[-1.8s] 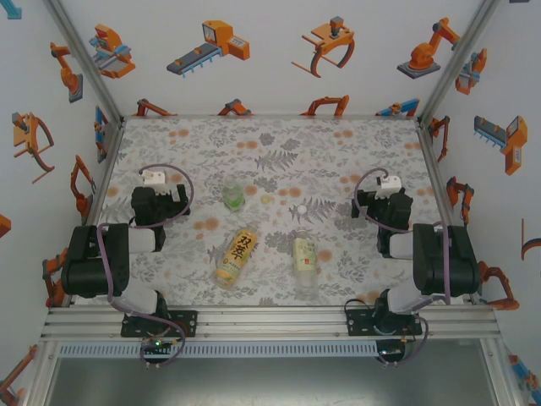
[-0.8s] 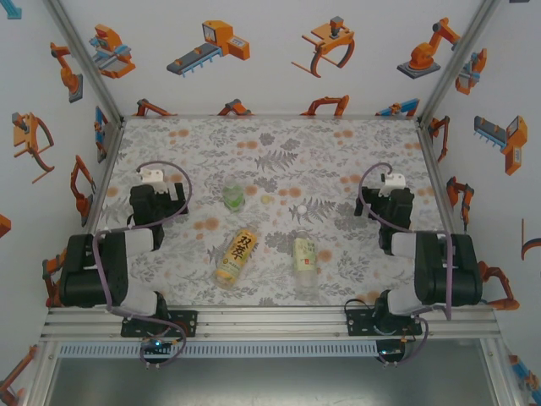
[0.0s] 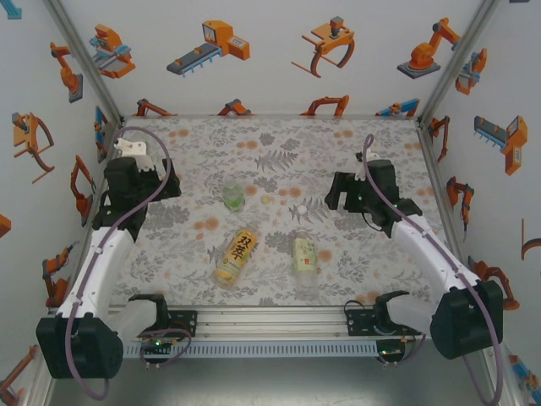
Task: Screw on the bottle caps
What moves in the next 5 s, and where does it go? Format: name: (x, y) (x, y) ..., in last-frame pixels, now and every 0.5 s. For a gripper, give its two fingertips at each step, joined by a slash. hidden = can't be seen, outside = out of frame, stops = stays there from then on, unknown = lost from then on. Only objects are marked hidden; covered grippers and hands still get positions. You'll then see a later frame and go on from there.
clear bottle with pale green label: (305, 264) (305, 264) (305, 264) (305, 263) (304, 248) (296, 223) (292, 210) (292, 204) (292, 197) (293, 195) (283, 190)
robot's left gripper: (144, 171)/(175, 168) (141, 183)/(173, 179) (137, 187)/(170, 183) (140, 190)/(172, 186) (159, 184)/(189, 182) (213, 168)/(232, 180) (268, 186)/(271, 220) (298, 187)/(299, 217) (301, 189)/(303, 212) (302, 191)/(303, 212) (293, 183)/(297, 204)
robot's right gripper: (332, 185)/(354, 187) (306, 220)/(330, 223) (292, 234)/(315, 237) (294, 238)/(310, 240) (294, 221)/(310, 222) (290, 192)/(303, 187) (287, 181)/(293, 165) (296, 183)/(300, 164) (301, 181)/(307, 161) (302, 183)/(310, 161) (314, 181)/(328, 159)

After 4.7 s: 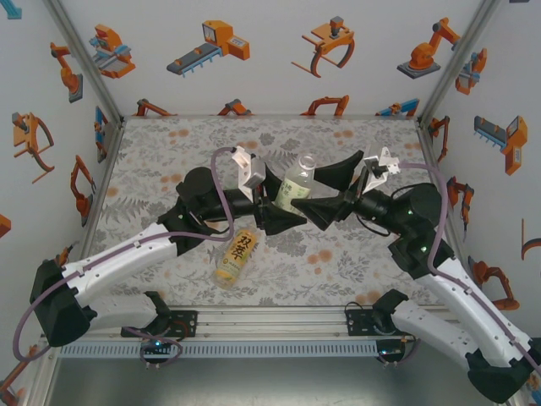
clear bottle with pale green label: (293, 195) (276, 188) (259, 196) (250, 200) (247, 202) (242, 203) (239, 203) stops
white bottle cap: hidden (302, 209) (302, 209) (302, 209) (302, 209) (302, 209) (302, 209) (302, 209) (302, 209) (302, 209) (305, 221)
robot's left gripper: (301, 189)/(303, 210) (282, 179)/(289, 200) (265, 186)/(272, 207) (255, 190)/(264, 211) (251, 193)/(260, 213) (246, 194)/(255, 214) (241, 194)/(251, 214) stops
robot's right gripper: (304, 185)/(314, 162) (317, 170)/(335, 155) (302, 179)/(320, 175) (303, 189)/(318, 190) (299, 189)/(312, 189) (297, 190)/(310, 189) (300, 192)/(312, 191) (314, 198)/(326, 198) (299, 194)/(311, 194) (296, 198)/(307, 198) (297, 207)/(306, 206)

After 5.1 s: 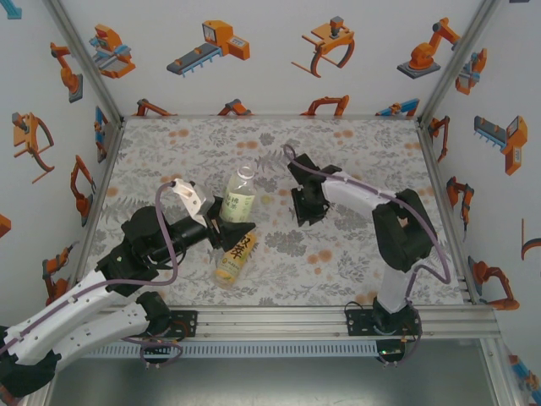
white bottle cap: (306, 223) (302, 263) (301, 263) (300, 262) (300, 263) (298, 264) (296, 260) (300, 258) (304, 256) (303, 257) (300, 260)
robot's right gripper: (298, 212)/(307, 211) (294, 250)/(304, 249) (292, 250)/(304, 248) (291, 248)/(302, 246) (291, 250)/(302, 248) (291, 251)/(296, 250) (286, 246)/(292, 246) (299, 242)/(306, 245) (299, 243)/(312, 244) (294, 242)/(306, 241) (293, 247)/(304, 245)

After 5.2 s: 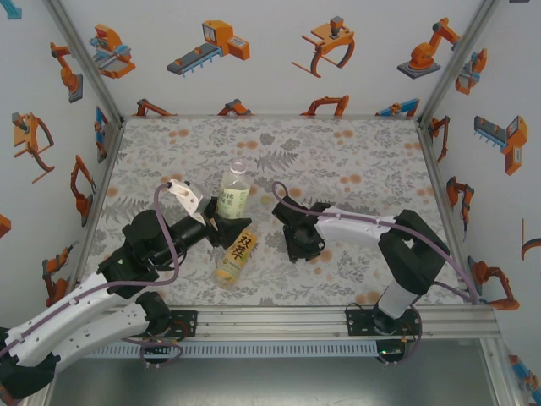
clear bottle with pale green label: (232, 201) (233, 201) (234, 201) (235, 201) (241, 205) (250, 221) (250, 232) (249, 237) stops
white bottle cap: (300, 261) (300, 261) (300, 261) (299, 261) (299, 261) hidden hidden (291, 238) (285, 235) stops
robot's left gripper: (232, 194)/(245, 209) (232, 194)/(246, 209) (233, 194)/(247, 209) (234, 194)/(247, 209) (241, 199)/(253, 215) (248, 214)/(254, 236) (243, 224)/(246, 247) (245, 228)/(247, 251) stops
robot's right gripper: (292, 248)/(304, 246) (293, 248)/(303, 246) (291, 249)/(302, 247) (292, 249)/(302, 247) (290, 246)/(300, 244) (288, 218)/(297, 214) (292, 225)/(296, 213) (282, 238)/(283, 224) (278, 236)/(278, 222) stops

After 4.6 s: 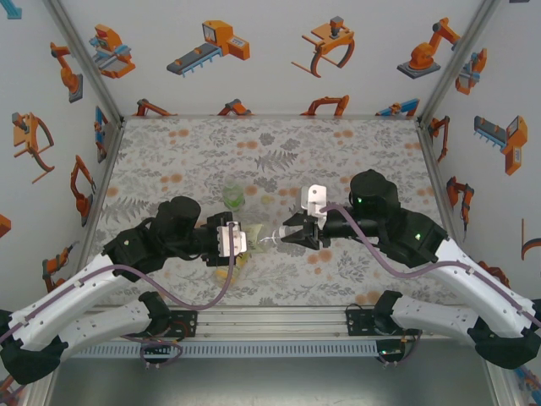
clear bottle with pale green label: (249, 238) (249, 239) (250, 240) (251, 240) (252, 243) (253, 245) (253, 250) (252, 253) (247, 245) (247, 243) (250, 240)
white bottle cap: (284, 232) (283, 234) (283, 236) (285, 239) (285, 241) (286, 242) (285, 247) (283, 251) (276, 243) (277, 243) (281, 240)
robot's left gripper: (246, 229)/(248, 251) (246, 230)/(248, 252) (247, 230)/(248, 253) (248, 230)/(249, 253) (249, 230)/(250, 253) (253, 235)/(253, 258) (253, 244)/(251, 267) (253, 246)/(251, 269) (247, 235)/(247, 258) (246, 232)/(247, 255) (251, 227)/(252, 250)
robot's right gripper: (278, 233)/(279, 219) (277, 236)/(277, 222) (277, 238)/(277, 224) (279, 242)/(278, 228) (278, 239)/(278, 225) (281, 246)/(280, 231) (279, 259)/(277, 244) (277, 261)/(275, 246) (271, 232)/(276, 224) (283, 223)/(289, 227) (284, 215)/(298, 217)

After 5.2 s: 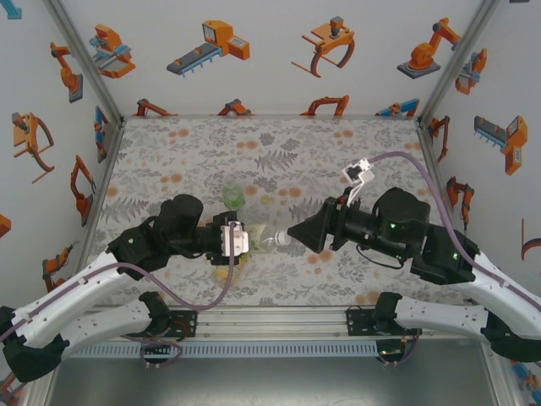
robot's right gripper: (294, 210)/(308, 204) (285, 251)/(286, 227) (280, 254)/(279, 234) (278, 248)/(278, 234) (281, 218)/(287, 215) (286, 209)/(299, 212) (285, 228)/(295, 207) (276, 246)/(278, 223) (275, 241)/(277, 227) (282, 213)/(289, 212) (287, 208)/(298, 209)

